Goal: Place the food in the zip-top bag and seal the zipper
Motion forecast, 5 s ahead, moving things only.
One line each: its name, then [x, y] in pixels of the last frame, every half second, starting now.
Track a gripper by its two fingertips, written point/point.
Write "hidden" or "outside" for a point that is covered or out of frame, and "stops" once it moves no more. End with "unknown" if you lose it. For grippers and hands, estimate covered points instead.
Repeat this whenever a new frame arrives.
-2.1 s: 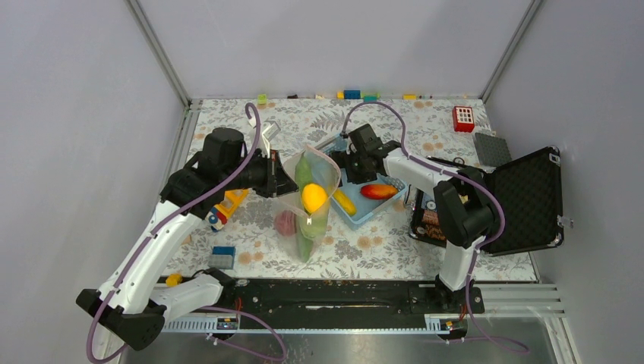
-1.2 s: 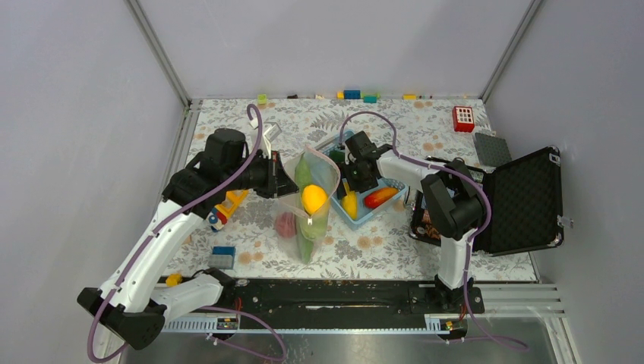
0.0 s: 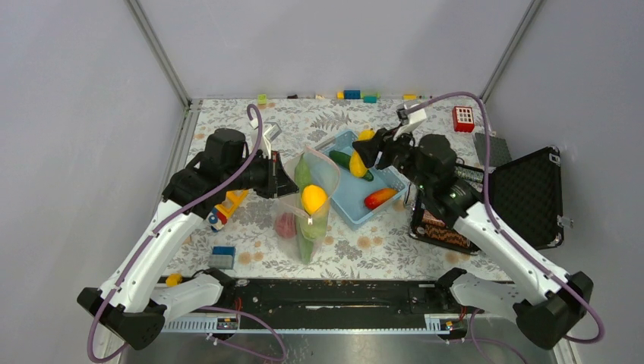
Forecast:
yellow toy corn: [360, 154] [319, 165] [312, 186] [310, 203] [315, 209] [320, 214] [319, 216] stops
yellow toy lemon: [314, 198] [314, 200] [313, 214] [311, 223] [309, 212] [309, 206] stops
round dark red toy fruit: [286, 224] [286, 224] [285, 225] [282, 227] [275, 229] stops
robot's right gripper: [353, 142]/[367, 137] [308, 157]/[317, 146] [292, 179]/[307, 159] [302, 176]/[324, 157] [348, 162]/[376, 153] [349, 168]/[376, 160] [345, 168]/[367, 153] [364, 163]/[390, 159] [365, 184]/[385, 171] [369, 197]/[387, 181] [372, 197]/[388, 182]

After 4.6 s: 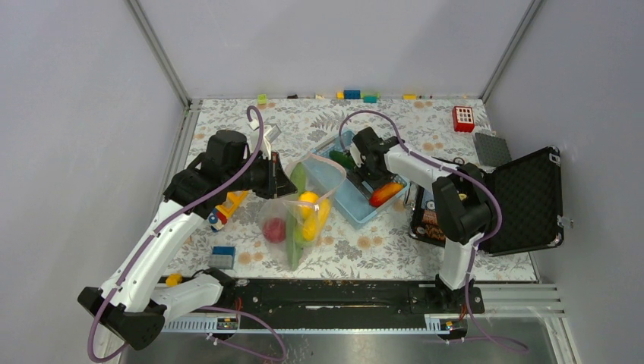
red-orange toy mango: [385, 194] [385, 195] [384, 196] [384, 196] [387, 194] [390, 192] [392, 190] [387, 186] [373, 176] [366, 165] [337, 164]
robot's right gripper: [370, 197]/[388, 181] [373, 198]/[389, 183] [352, 200]/[368, 188] [365, 196]/[380, 179] [373, 202]/[388, 185] [375, 199]/[390, 182] [381, 201]/[393, 182] [381, 198]/[389, 186] [359, 175]/[369, 167] [349, 151]/[361, 145] [309, 159]/[315, 149]

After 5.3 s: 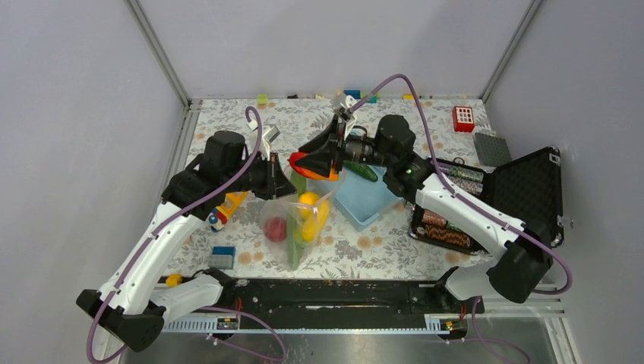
clear zip-top bag: [300, 209] [299, 209] [301, 207] [303, 203] [306, 189] [301, 188] [297, 188] [292, 191] [285, 189] stops
yellow toy corn: [316, 219] [315, 220] [316, 220] [317, 217] [320, 209] [312, 208] [303, 207] [291, 208] [288, 208] [291, 203] [292, 204]
red-orange toy mango: [313, 167] [309, 187] [310, 185] [310, 182] [302, 177] [297, 185] [291, 188] [282, 187] [274, 189] [270, 191] [269, 195]
yellow toy lemon: [309, 204] [306, 206] [307, 206] [306, 202] [308, 195] hidden hidden hidden [264, 206] [266, 208] [266, 211]
round dark red toy fruit: [276, 229] [274, 230] [278, 230] [280, 223] [290, 206] hidden hidden hidden hidden [266, 215] [265, 217]
round light green toy fruit: [303, 234] [303, 235] [305, 235] [306, 230] [313, 220] hidden hidden hidden [279, 223] [285, 219] [288, 221]
green toy leaf: [298, 182] [297, 183] [299, 182] [299, 178] [306, 164] [307, 166] [304, 169] [298, 177] [286, 168] [275, 163] [272, 164]
green toy pea pod: [293, 241] [292, 241] [296, 242] [298, 237] [307, 222] hidden hidden hidden [277, 227] [281, 227] [282, 229]
robot's left gripper: [296, 189]/[296, 189] [296, 189]/[296, 189] [296, 189]/[296, 189] [295, 189]/[296, 189] [282, 181]/[283, 181] [273, 178]/[273, 178] [273, 178]/[273, 178] [269, 175]/[269, 175] [263, 173]/[263, 173] [267, 171]/[267, 171] [268, 173]/[269, 173]
robot's right gripper: [295, 162]/[298, 150] [295, 176]/[303, 153] [320, 162]/[342, 146] [330, 177]/[344, 171] [324, 166]/[324, 166] [316, 172]/[317, 172] [315, 173]/[340, 154] [353, 150]/[379, 141] [348, 170]/[366, 156] [347, 173]/[357, 156] [348, 171]/[357, 153]

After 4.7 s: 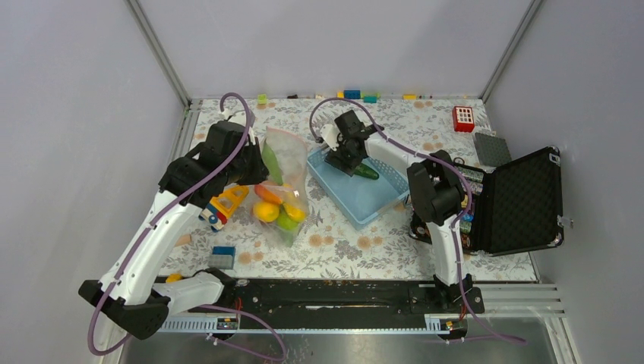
clear zip-top bag: [282, 187] [282, 189] [283, 190] [283, 191] [283, 191] [283, 192] [285, 193] [293, 198] [302, 208] [310, 223] [312, 235]
yellow toy corn: [292, 203] [293, 205] [294, 207] [294, 207] [294, 207] [294, 208] [295, 212] [300, 221] [306, 234] [308, 250] [304, 259]
red-orange toy mango: [269, 194] [270, 195] [271, 196] [271, 197] [271, 197] [271, 198] [272, 199] [281, 201] [294, 210] [304, 227] [308, 236]
dark green toy cucumber: [358, 168] [358, 168] [361, 162] [352, 144] [305, 133] [284, 154] [289, 176] [302, 190] [315, 203] [323, 224] [325, 239]
yellow toy lemon: [266, 210] [267, 212] [268, 214] [268, 215] [268, 215] [268, 215] [268, 216] [275, 217] [281, 224] [289, 232] [293, 237]
round light green toy fruit: [288, 219] [288, 222] [289, 224] [289, 225] [289, 225] [289, 225] [289, 227] [292, 232] [296, 243] [296, 258] [294, 265]
green toy leaf: [272, 164] [273, 165] [274, 165] [275, 166] [275, 166] [275, 167] [276, 168] [290, 172] [306, 182] [321, 202] [331, 219]
green toy pea pod: [282, 228] [283, 230] [284, 232] [285, 232] [285, 232] [285, 232] [284, 234] [286, 238] [288, 248] hidden hidden
robot's left gripper: [267, 172]/[268, 172] [268, 172]/[268, 172] [269, 172]/[269, 172] [268, 174]/[268, 174] [268, 175]/[268, 175] [267, 175]/[268, 175] [270, 176]/[271, 176] [283, 181]/[283, 181] [293, 189]/[293, 189] [318, 209]/[318, 209] [321, 221]/[321, 221]
robot's right gripper: [347, 172]/[356, 154] [350, 176]/[358, 158] [355, 174]/[360, 163] [356, 152]/[366, 140] [296, 129]/[305, 120] [273, 167]/[283, 161] [280, 181]/[305, 168] [313, 183]/[337, 165] [355, 173]/[385, 154] [339, 211]/[346, 178] [337, 226]/[335, 191]

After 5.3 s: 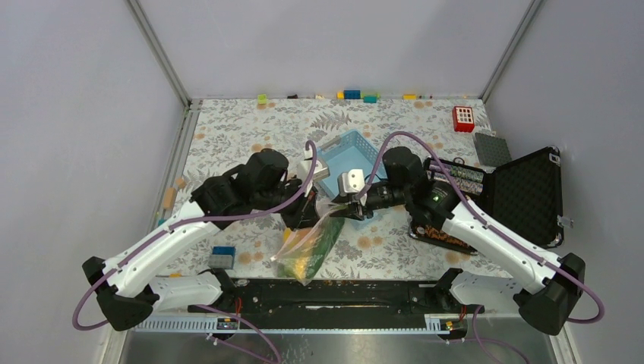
clear zip-top bag: [310, 240] [316, 227] [339, 203] [341, 201] [342, 200] [343, 200] [343, 201] [342, 203] [339, 206] [334, 217] [332, 219]
yellow toy corn: [301, 261] [300, 245] [320, 217] [318, 217] [318, 216] [319, 216] [320, 216] [320, 217] [321, 218] [320, 232] [320, 233]
red-orange toy mango: [308, 237] [316, 222] [340, 202] [342, 201] [343, 201] [344, 200] [344, 200] [343, 201] [341, 199] [332, 209] [335, 209]
dark green toy cucumber: [323, 244] [323, 234] [340, 216] [340, 214] [340, 214] [341, 214] [341, 214] [340, 215] [337, 213] [335, 219] [337, 221]
yellow toy lemon: [294, 239] [301, 232] [323, 205] [324, 202] [324, 202] [325, 202] [326, 203] [324, 205] [321, 205] [313, 215] [314, 218]
round light green toy fruit: [292, 267] [293, 253] [311, 224] [311, 223] [311, 223] [312, 223] [312, 223] [311, 222] [307, 219] [303, 238] [301, 240]
green toy leaf: [333, 227] [340, 219] [364, 208] [366, 206] [367, 205] [369, 204] [369, 206] [368, 209] [364, 211] stops
robot's left gripper: [322, 224]/[322, 224] [303, 193]/[322, 218] [300, 190]/[321, 214] [291, 179]/[310, 199] [307, 186]/[317, 202] [312, 193]/[315, 204] [316, 196]/[317, 205] [317, 199]/[317, 200] [313, 200]/[313, 201] [317, 199]/[318, 200] [319, 200]/[319, 201]
robot's right gripper: [330, 214]/[329, 205] [338, 200]/[338, 200] [364, 186]/[364, 186] [367, 186]/[367, 186] [366, 186]/[366, 186] [367, 184]/[367, 184] [368, 186]/[368, 186] [368, 187]/[369, 186] [357, 193]/[367, 165] [315, 198]/[314, 168] [306, 200]/[304, 184]

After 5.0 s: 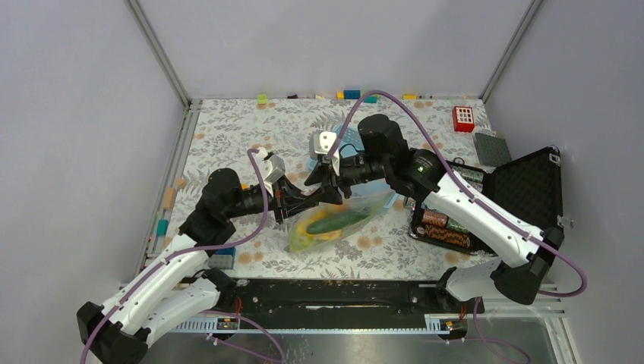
clear zip-top bag: [332, 219] [331, 219] [328, 218] [326, 216] [311, 204] [303, 197] [300, 194] [298, 191] [298, 197] [294, 221] [322, 235]
yellow toy corn: [320, 233] [318, 233] [315, 231] [312, 229] [293, 214] [283, 210] [281, 207] [279, 202] [276, 206] [277, 231] [318, 243]
red-orange toy mango: [335, 209] [333, 209] [328, 208] [326, 206] [317, 195] [310, 193] [308, 189] [306, 186] [305, 192] [305, 210] [334, 219]
dark green toy cucumber: [337, 221] [335, 220] [331, 218] [329, 218] [311, 206] [301, 203] [298, 199] [296, 195] [293, 201] [304, 230] [338, 243]
yellow toy lemon: [314, 218] [313, 216] [312, 211] [311, 209] [300, 197] [292, 194] [290, 191] [288, 188] [288, 192] [286, 209] [313, 219]
round dark red toy fruit: hidden hidden hidden hidden hidden hidden hidden hidden hidden [288, 202] [302, 204]
round light green toy fruit: [301, 240] [298, 239] [295, 235] [291, 232] [277, 213] [267, 208] [266, 207] [265, 203] [264, 204] [265, 222] [296, 239]
green toy leaf: [363, 215] [362, 216] [358, 217] [356, 218] [340, 215] [328, 214] [325, 210] [322, 207] [322, 213] [328, 222] [352, 219]
green toy pea pod: hidden hidden hidden hidden hidden hidden hidden hidden hidden [265, 214] [288, 227]
robot's left gripper: [319, 200]/[319, 201] [318, 201]/[318, 201] [310, 200]/[310, 200] [309, 195]/[309, 196] [288, 174]/[288, 174] [276, 167]/[276, 167] [272, 165]/[273, 165] [273, 156]/[273, 156] [253, 159]/[278, 154] [234, 177]/[253, 165] [238, 191]/[259, 177]
robot's right gripper: [306, 200]/[304, 184] [304, 194]/[304, 192] [306, 194]/[305, 191] [311, 194]/[311, 191] [324, 188]/[324, 185] [345, 189]/[346, 186] [356, 188]/[358, 186] [352, 182]/[353, 180] [350, 193]/[351, 191] [348, 210]/[349, 208] [381, 213]/[385, 210]

